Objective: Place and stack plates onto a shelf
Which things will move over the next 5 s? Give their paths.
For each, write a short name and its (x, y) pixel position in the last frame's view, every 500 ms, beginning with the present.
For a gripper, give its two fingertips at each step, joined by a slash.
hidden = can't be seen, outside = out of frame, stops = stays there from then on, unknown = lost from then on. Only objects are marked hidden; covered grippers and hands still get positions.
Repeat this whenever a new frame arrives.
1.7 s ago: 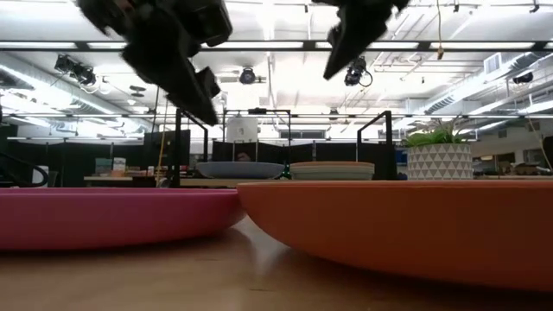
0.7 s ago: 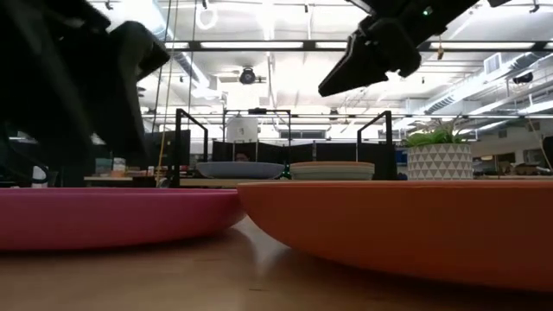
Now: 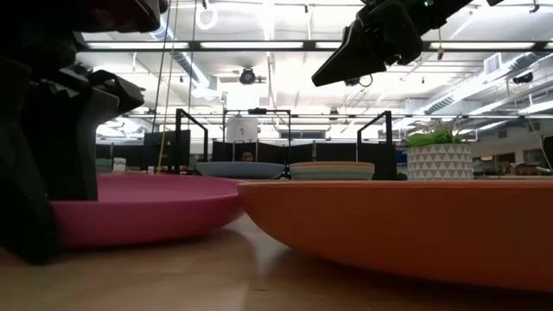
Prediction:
pink plate: (117, 211) (151, 176) (209, 135) (257, 120) (259, 130) (245, 144) (241, 151) (241, 156) (240, 161) stops
orange-red plate: (423, 229) (439, 229) (445, 229) stops
robot's left gripper: (79, 245)/(43, 260) (88, 196)/(84, 198) (191, 143)/(190, 144) (254, 108)/(253, 108) (264, 129)/(264, 130) (261, 138)/(261, 138) (258, 146)/(258, 146) (263, 142)/(266, 144) (228, 141)/(226, 136) (134, 160)/(130, 162) (90, 191)/(91, 199)
robot's right gripper: (315, 84)/(314, 82) (316, 86)/(315, 83) (338, 93)/(335, 90) (373, 101)/(369, 97) (389, 96)/(385, 91) (393, 93)/(389, 90) (393, 91)/(389, 88) (392, 90)/(388, 87) (393, 91)/(388, 86) (396, 106)/(390, 99) (378, 88)/(371, 81)

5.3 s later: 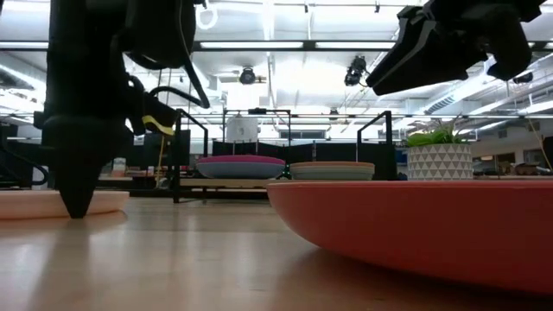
peach plate: (52, 204) (110, 180) (271, 122) (301, 128) (323, 133) (327, 141) (332, 160) stops
robot's left gripper: (74, 209)/(75, 217) (109, 176)/(109, 176) (240, 121)/(240, 121) (282, 132)/(282, 132) (298, 138)/(298, 138) (306, 144)/(306, 144) (310, 150)/(307, 153) (306, 147)/(304, 151) (302, 149)/(299, 149) (286, 136)/(273, 131) (288, 164)/(260, 172)
robot's right gripper: (375, 92)/(368, 85) (376, 93)/(369, 86) (378, 96)/(372, 90) (377, 90)/(374, 85) (377, 52)/(379, 50) (380, 41)/(384, 40) (381, 43)/(385, 43) (382, 44)/(386, 44) (387, 53)/(389, 51) (391, 59)/(391, 56) (395, 52)/(394, 50)

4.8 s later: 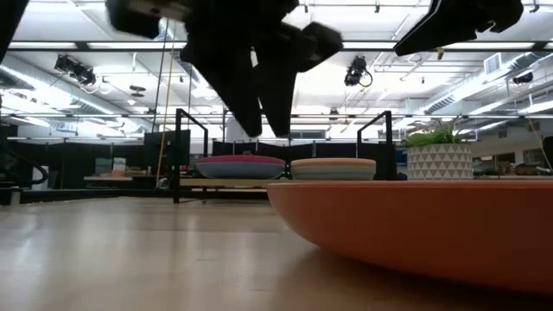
orange-red plate: (445, 229) (453, 229) (441, 205) (328, 147) (279, 127) (271, 132) (252, 136) (252, 157) (245, 155) stops
robot's left gripper: (279, 136)/(257, 137) (308, 184)/(276, 199) (297, 214)/(296, 215) (262, 120)/(262, 120) (252, 127)/(252, 127) (266, 120)/(266, 119) (261, 132)/(261, 132) (255, 158)/(255, 158) (246, 153)/(246, 153) (257, 131)/(258, 133) (233, 98)/(230, 85)
robot's right gripper: (396, 55)/(395, 52) (395, 52)/(394, 50) (396, 52)/(394, 51) (395, 52)/(394, 51) (401, 47)/(399, 47) (407, 44)/(405, 45) (406, 41)/(405, 43) (409, 37)/(406, 40) (408, 36)/(406, 39) (408, 36)/(406, 39) (411, 42)/(407, 41)

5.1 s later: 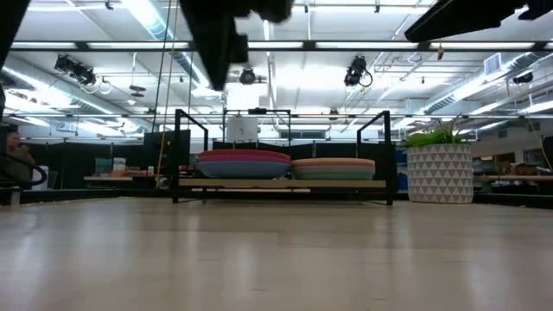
dark green plate: hidden hidden hidden hidden hidden hidden (139, 84) (214, 100) (236, 118) (240, 135) (245, 151)
robot's left gripper: (219, 91)/(214, 78) (64, 50)/(65, 31) outside outside outside outside (31, 73)/(29, 73) (194, 93)/(194, 93) (233, 123)/(232, 123) (241, 145)/(240, 146) (255, 120)/(256, 124)
robot's right gripper: (410, 42)/(406, 39) (395, 51)/(393, 43) (355, 48)/(352, 42) (334, 47)/(331, 43) (329, 44)/(326, 41) (332, 49)/(328, 46) (336, 57)/(333, 55) (361, 78)/(355, 79) (387, 67)/(380, 71) (405, 51)/(396, 57) (406, 52)/(397, 58)

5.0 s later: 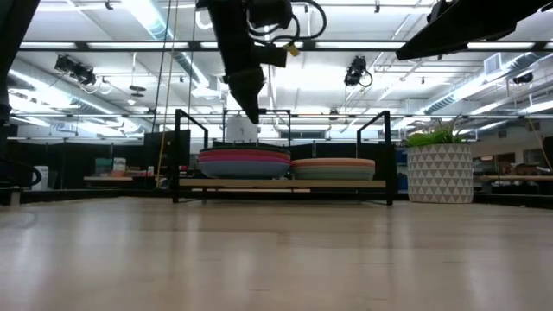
robot's left gripper: (255, 120)/(256, 124) (297, 73)/(297, 68) (244, 69)/(242, 64) (199, 73)/(195, 67) (167, 95)/(163, 90) (153, 94)/(148, 91) (142, 65)/(139, 62) stops
robot's right gripper: (406, 52)/(397, 58) (414, 48)/(406, 53) (432, 60)/(427, 64) (434, 77)/(431, 80) (445, 87)/(442, 90) (440, 90)/(438, 93) (443, 85)/(440, 88) stops

